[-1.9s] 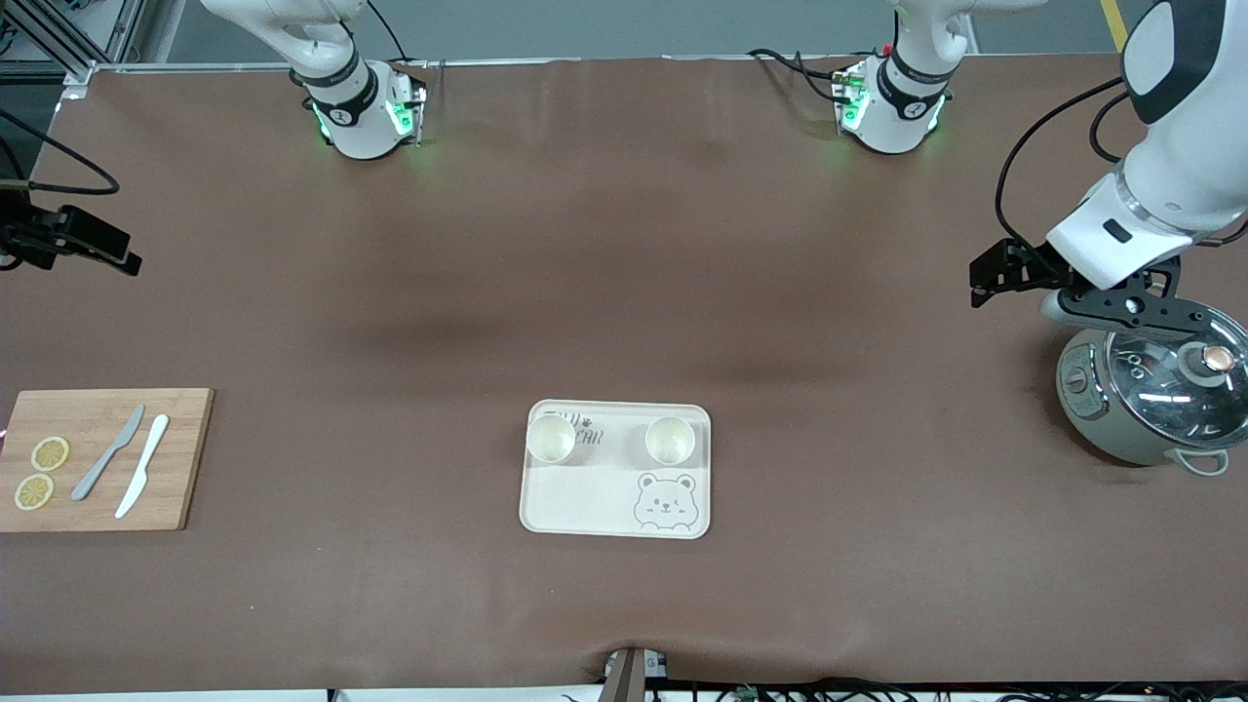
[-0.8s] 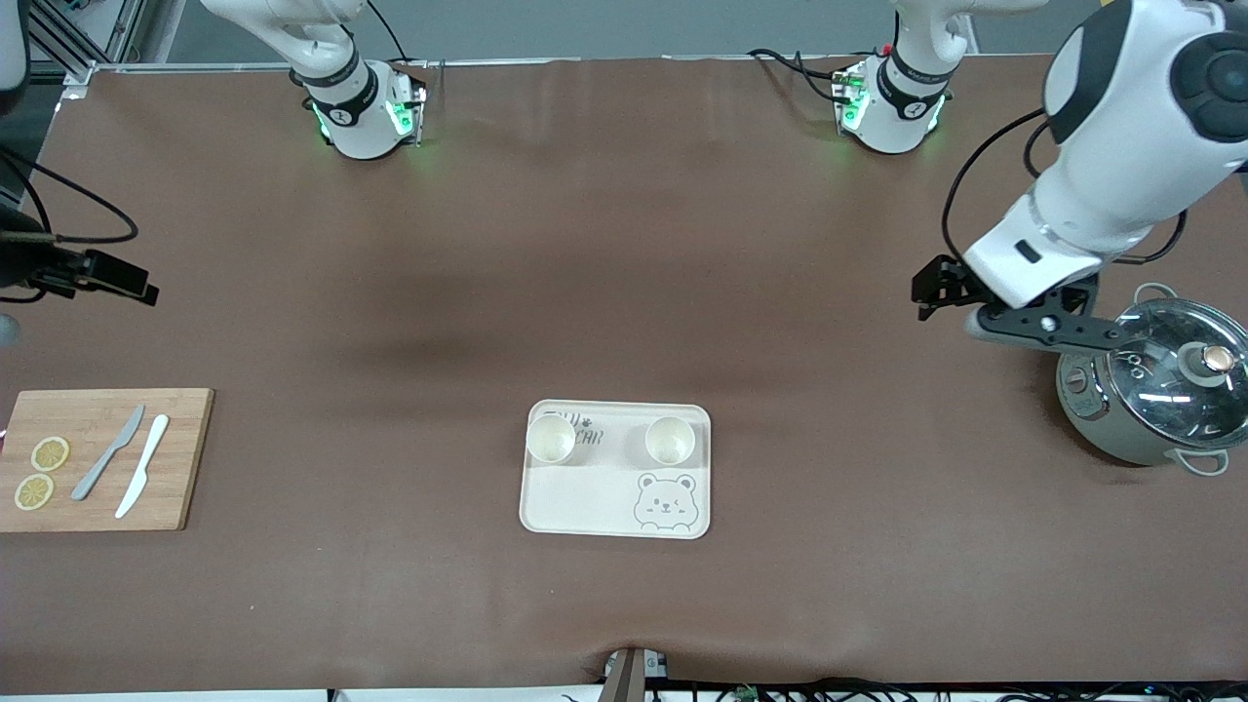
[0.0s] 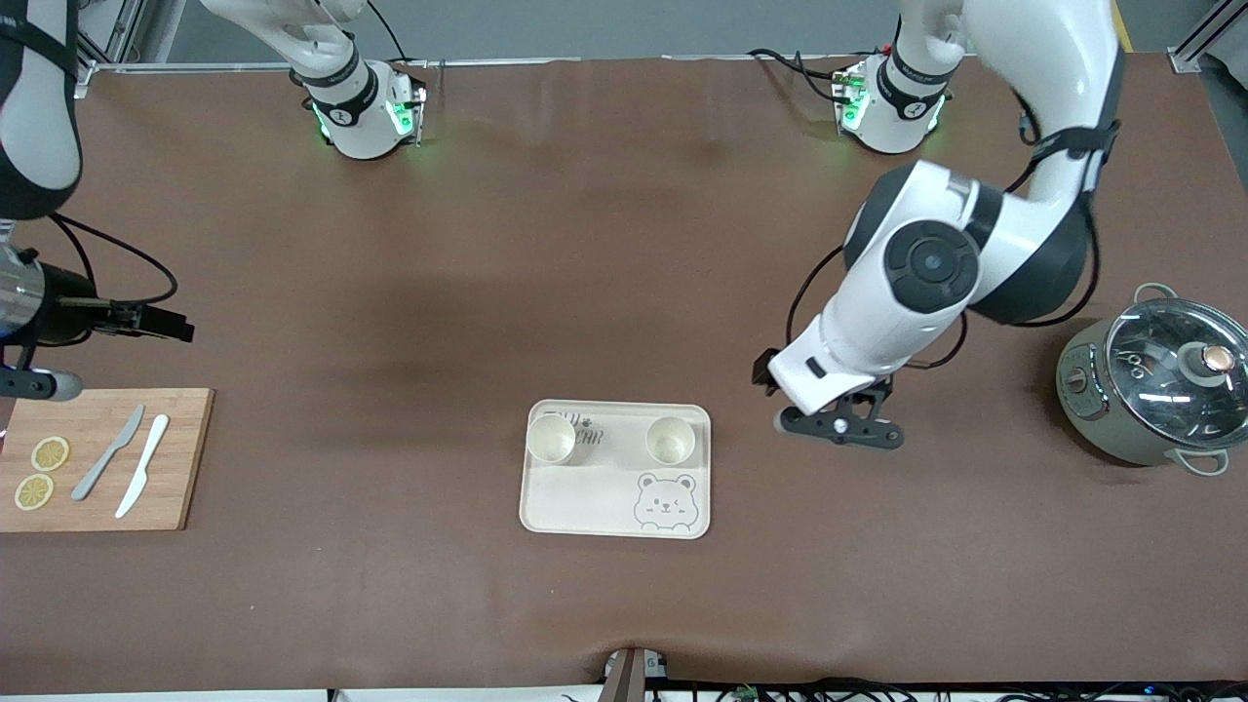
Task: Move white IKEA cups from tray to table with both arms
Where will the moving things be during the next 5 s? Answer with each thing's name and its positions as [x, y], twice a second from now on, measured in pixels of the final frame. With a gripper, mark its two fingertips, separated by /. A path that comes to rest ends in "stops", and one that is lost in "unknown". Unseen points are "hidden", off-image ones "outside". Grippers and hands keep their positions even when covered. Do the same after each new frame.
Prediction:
white cup: [669, 441] [669, 441] [669, 441] [669, 441] [669, 441] [669, 441] [669, 441] [669, 441] [669, 441] [684, 435] [745, 409]
robot's left gripper: [771, 389]/[839, 401] [733, 420]/[795, 433] [700, 431]/[759, 443] [677, 441]/[733, 451] [671, 447]/[725, 457] [663, 449]/[717, 459] [663, 451]/[716, 460] [677, 456]/[699, 459] [685, 456]/[687, 457] [697, 446]/[699, 446] [763, 414]/[765, 414]
robot's right gripper: [121, 328]/[190, 335] [159, 343]/[222, 356] [224, 339]/[279, 362] [277, 352]/[326, 385] [332, 362]/[377, 400] [379, 362]/[419, 405] [420, 366]/[456, 411] [461, 378]/[490, 425] [492, 381]/[519, 428] [511, 389]/[535, 436] [524, 402]/[541, 436]

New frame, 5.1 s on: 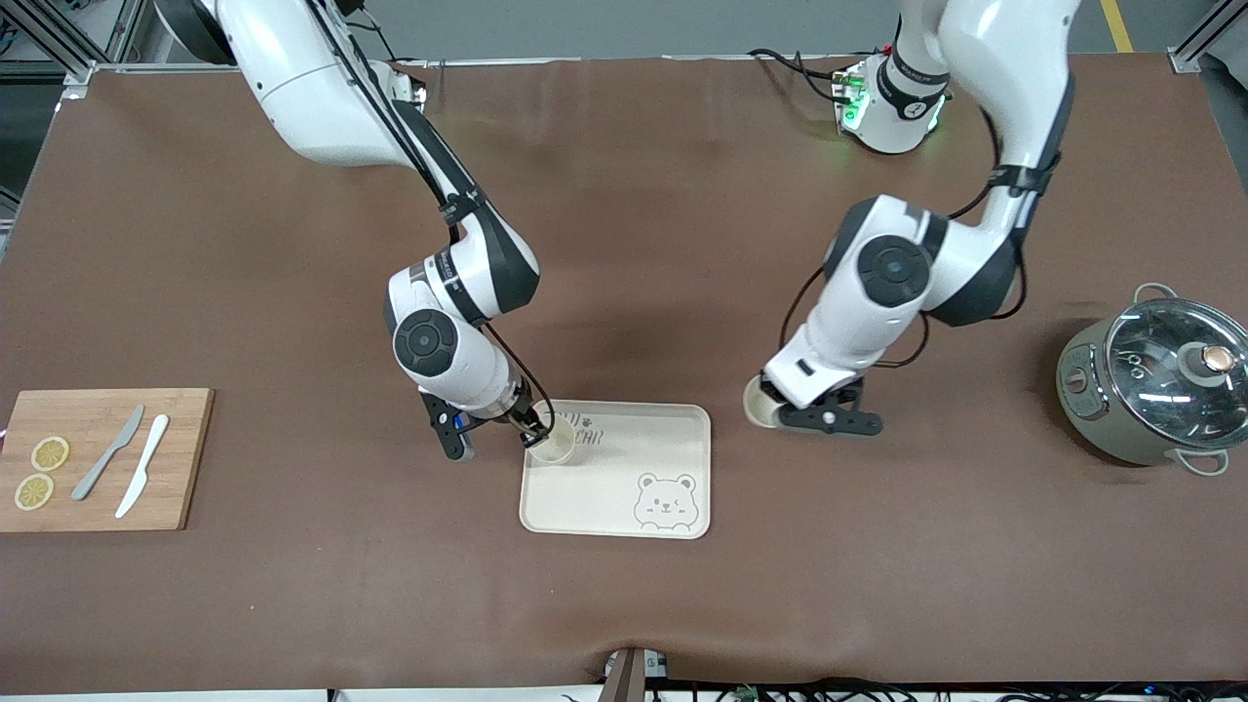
white cup: [552, 439] [552, 439] [552, 439] [544, 441] [514, 431] [448, 421] [394, 412] [346, 402] [299, 392] [291, 387] [287, 384]
white cup: [768, 400] [835, 381] [872, 372] [870, 369] [863, 370] stops
robot's left gripper: [790, 408]/[792, 408] [854, 388]/[856, 388] [892, 382]/[894, 383] [886, 378]/[888, 379] [877, 380]/[880, 380] [874, 380]/[878, 381] [861, 377]/[889, 385] [857, 375]/[898, 386] [868, 361]/[919, 374] [872, 347]/[930, 361] [870, 345]/[931, 358]
robot's right gripper: [529, 403]/[544, 432] [543, 407]/[554, 429] [547, 419]/[548, 420] [542, 431]/[543, 432] [514, 419]/[515, 420] [433, 410]/[434, 411] [344, 397]/[344, 397] [280, 386]/[282, 386] [266, 387]/[267, 387] stops

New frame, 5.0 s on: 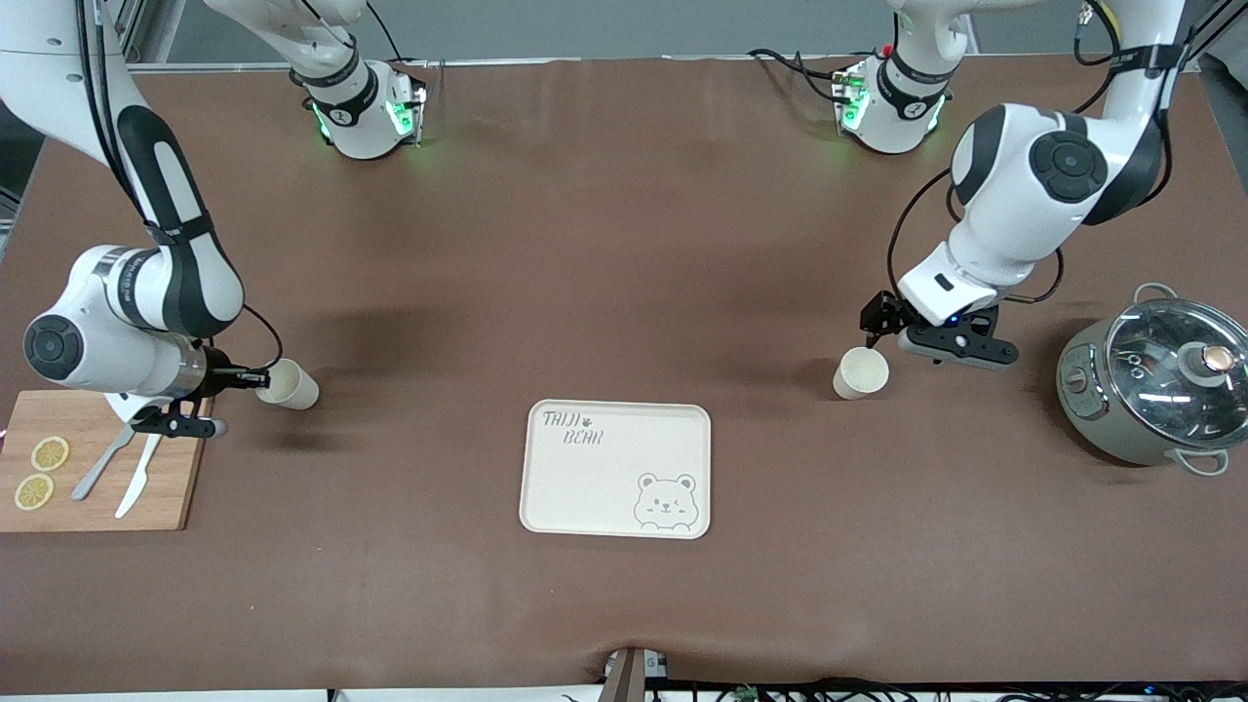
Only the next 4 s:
robot's left gripper: [870, 345]/[931, 358] [902, 315]/[971, 328] [938, 316]/[1011, 327] [977, 309]/[1053, 318] [984, 279]/[1063, 289] [978, 271]/[1056, 282] stops
robot's right gripper: [258, 382]/[266, 383] [234, 374]/[277, 378] [217, 366]/[268, 370] [173, 359]/[229, 363] [125, 354]/[186, 360] [90, 345]/[161, 347] [71, 327]/[148, 327] [77, 286]/[156, 284] [63, 261]/[144, 257]

